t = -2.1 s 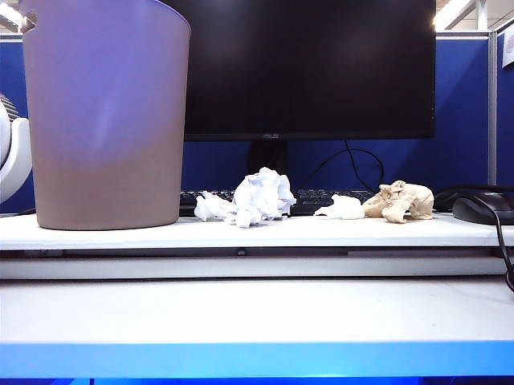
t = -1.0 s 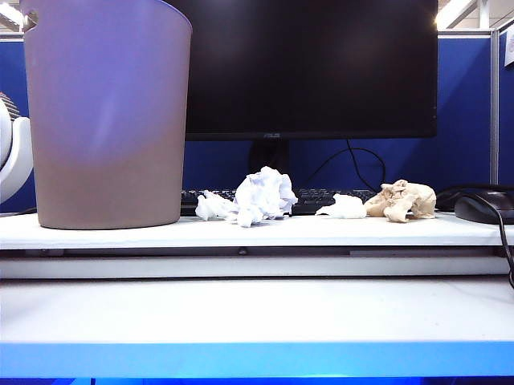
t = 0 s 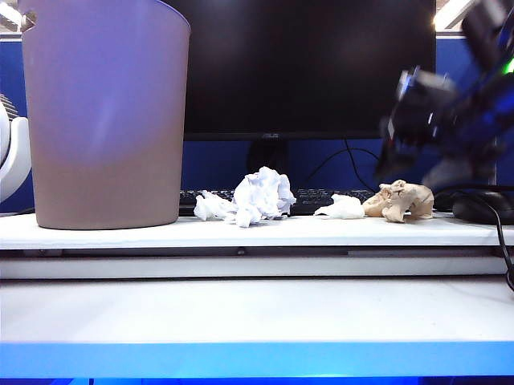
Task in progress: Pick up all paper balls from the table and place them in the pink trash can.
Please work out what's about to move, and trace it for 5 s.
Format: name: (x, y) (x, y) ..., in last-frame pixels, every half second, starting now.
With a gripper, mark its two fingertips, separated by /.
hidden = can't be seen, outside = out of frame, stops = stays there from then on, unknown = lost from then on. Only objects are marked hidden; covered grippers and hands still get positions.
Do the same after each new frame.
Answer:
crumpled brown paper ball: (399, 201) (393, 203) (341, 94) hidden hidden hidden hidden hidden hidden hidden hidden
small white paper ball: (341, 208) (340, 209) (343, 210) (345, 210) (345, 210) (345, 210) (345, 210) (344, 211) (343, 182) (341, 142) hidden
robot's left gripper: outside outside outside outside outside outside outside (206, 59)/(212, 57) (208, 71)/(213, 69) (214, 95)/(219, 93) (227, 147)/(230, 147)
robot's right gripper: (376, 182)/(429, 189) (384, 209)/(401, 211) (371, 111)/(373, 112) outside outside (297, 1)/(347, 12) (331, 143)/(380, 137) (319, 222)/(366, 209) (342, 223)/(344, 222) (312, 104)/(315, 104) outside

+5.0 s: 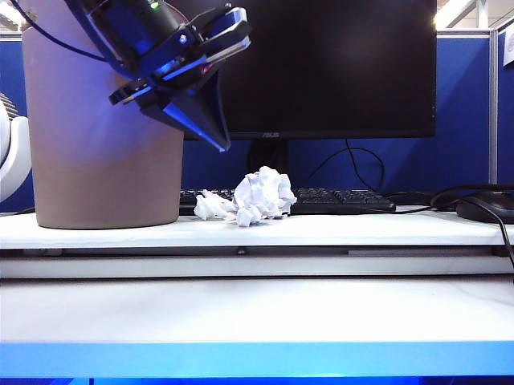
large white paper ball: (257, 197) (257, 197) (257, 197) (259, 190) (270, 155) (280, 120) hidden hidden hidden hidden hidden
robot's left gripper: (227, 147)/(231, 146) (241, 192)/(245, 192) (254, 212)/(258, 211) (258, 195)/(262, 194) (246, 211)/(266, 213) (286, 112)/(288, 112) outside (79, 15)/(96, 26) outside/(90, 1) outside outside
robot's right gripper: outside outside outside outside outside outside (338, 23)/(384, 28) (269, 168)/(308, 177) (261, 205)/(271, 206) outside outside

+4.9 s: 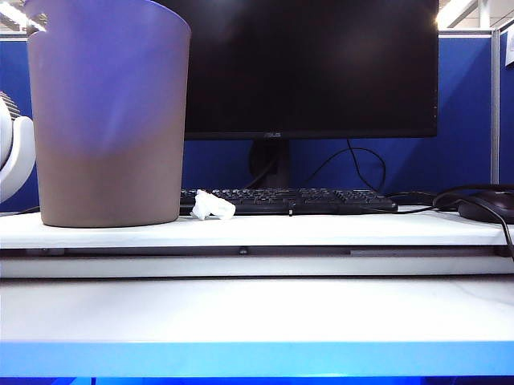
small white paper ball: (211, 205) (211, 205) (211, 205) (210, 206) (229, 157) hidden hidden hidden hidden hidden hidden
robot's right gripper: outside outside (210, 166)/(252, 175) (190, 194)/(230, 202) (235, 141)/(237, 142) outside outside outside outside outside outside

